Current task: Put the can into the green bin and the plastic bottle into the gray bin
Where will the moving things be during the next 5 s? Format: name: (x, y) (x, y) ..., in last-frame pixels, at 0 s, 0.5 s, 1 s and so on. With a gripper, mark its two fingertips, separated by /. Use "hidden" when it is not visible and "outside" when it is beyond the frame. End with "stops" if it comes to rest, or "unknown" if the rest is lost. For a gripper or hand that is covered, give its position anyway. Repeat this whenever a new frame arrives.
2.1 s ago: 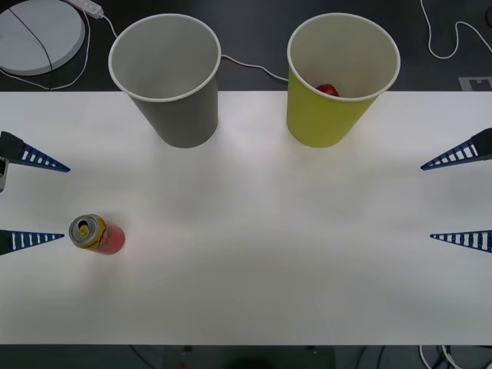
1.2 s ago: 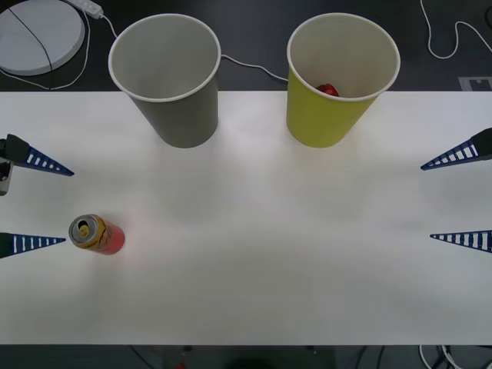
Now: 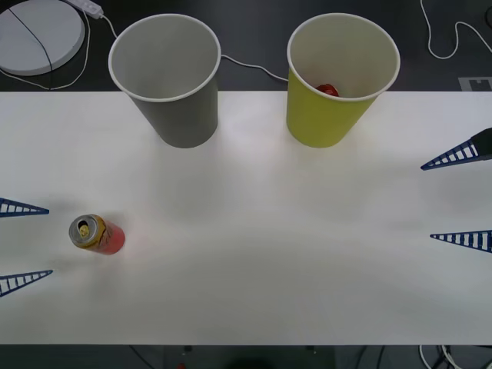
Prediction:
red and gold cola can: (97, 234) (97, 234) (97, 234) (97, 234) (97, 234) (97, 234) (97, 234) (100, 233) (100, 229) (87, 219) (68, 210)
robot's left gripper: (51, 271)/(49, 215) (57, 273)/(51, 221) (68, 275)/(59, 226) (86, 273)/(72, 226) (105, 263)/(88, 220) (118, 257)/(99, 216) (126, 254)/(107, 213) (120, 237)/(114, 225) (120, 232)/(116, 223) (107, 226)/(103, 216) (85, 219)/(83, 207)

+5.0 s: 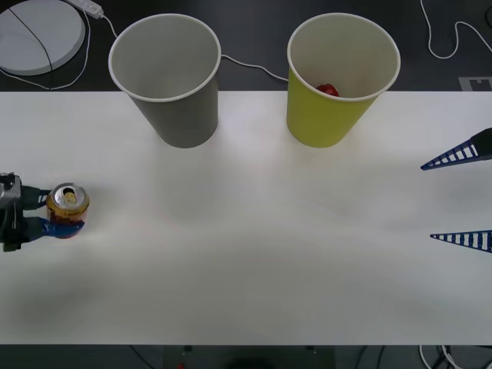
red and gold cola can: (68, 210) (55, 188) (60, 151) (78, 112) (146, 75) (211, 39) (278, 12) (329, 5) (355, 6) (350, 54) (335, 92)
robot's left gripper: (85, 219)/(83, 207) (72, 200)/(72, 188) (74, 174)/(73, 162) (95, 131)/(95, 119) (167, 97)/(165, 85) (220, 59)/(215, 48) (283, 29)/(276, 19) (337, 11)/(327, 2) (376, 3)/outside (387, 11)/outside (384, 11)/outside

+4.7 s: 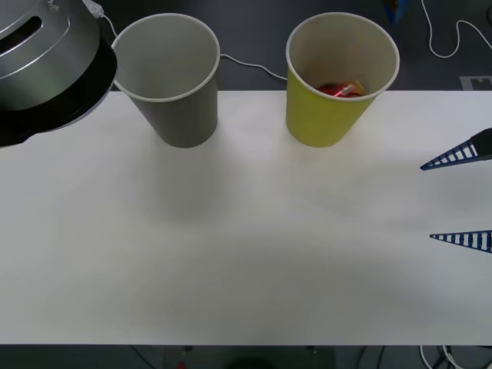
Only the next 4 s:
red and gold cola can: (342, 91) (329, 93) (325, 94) stops
robot's left gripper: (393, 16)/outside (349, 6)/outside (256, 24)/outside (179, 78)/(163, 24) (127, 132)/(126, 70) (87, 174)/(96, 110) (64, 211)/(76, 149) (65, 227)/(75, 166) (71, 228)/(80, 168)

